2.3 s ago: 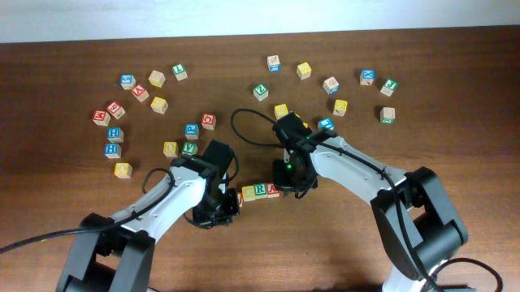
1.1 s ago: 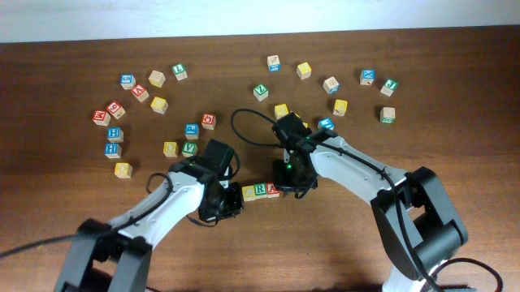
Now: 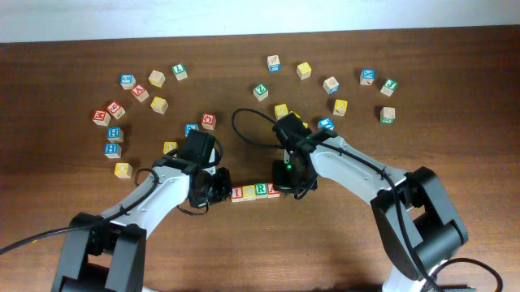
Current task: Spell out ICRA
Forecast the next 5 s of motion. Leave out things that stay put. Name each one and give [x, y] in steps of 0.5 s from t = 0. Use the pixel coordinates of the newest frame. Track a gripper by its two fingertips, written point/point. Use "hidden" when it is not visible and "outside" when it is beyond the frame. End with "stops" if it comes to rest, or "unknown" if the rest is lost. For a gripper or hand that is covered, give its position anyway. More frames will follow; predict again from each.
robot's left gripper: [227, 195]/[227, 195] [225, 191]/[225, 191] [216, 196]/[216, 196] [195, 196]/[195, 196] [194, 196]/[196, 196] [195, 196]/[196, 196] [195, 197]/[196, 196] [195, 196]/[195, 196] [217, 192]/[217, 192] [224, 192]/[224, 192] [226, 192]/[226, 192]
robot's right gripper: [282, 190]/[282, 190] [280, 191]/[281, 191] [292, 181]/[292, 181] [252, 170]/[252, 170] [256, 177]/[256, 177] [255, 179]/[256, 179] [256, 180]/[256, 180] [258, 173]/[258, 173] [294, 190]/[295, 190] [281, 191]/[281, 191] [280, 191]/[280, 191]

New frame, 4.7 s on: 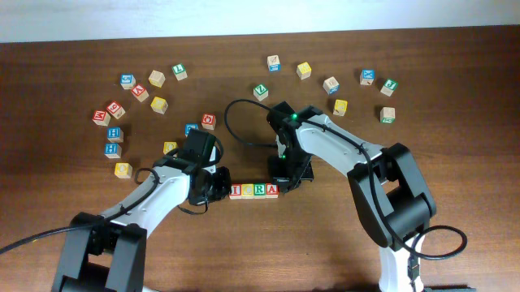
robot's left gripper: [226, 192]/[226, 192] [225, 193]/[225, 193] [222, 193]/[224, 192] [221, 194]/[223, 193] [220, 196]/[222, 195] [220, 194]/[222, 194] [218, 193]/[221, 192] [214, 195]/[218, 194] [176, 173]/[195, 166] [136, 180]/[179, 166] [135, 180]/[179, 166]
robot's right gripper: [280, 191]/[280, 191] [279, 189]/[279, 189] [278, 190]/[285, 190] [278, 187]/[301, 187] [281, 187]/[298, 186] [278, 191]/[288, 191] [276, 192]/[289, 192] [282, 190]/[303, 190] [312, 162]/[344, 163] [346, 200]/[392, 201] [353, 186]/[398, 191]

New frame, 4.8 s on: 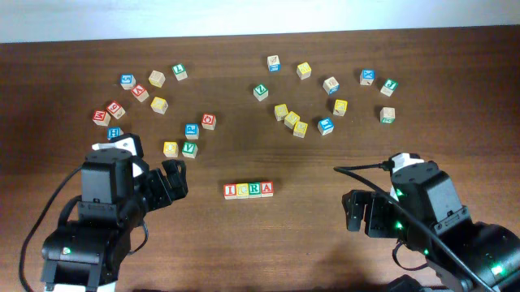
robot's left gripper: [136, 181]/[179, 166] [135, 181]/[179, 166] [135, 181]/[179, 166] [135, 181]/[179, 166] [135, 181]/[179, 166] [135, 181]/[179, 166] [136, 180]/[181, 171] [142, 171]/[187, 178] [123, 187]/[167, 183] stops
robot's right gripper: [344, 200]/[390, 201] [366, 176]/[409, 176] [361, 176]/[403, 169] [355, 180]/[396, 171] [359, 178]/[400, 172] stops

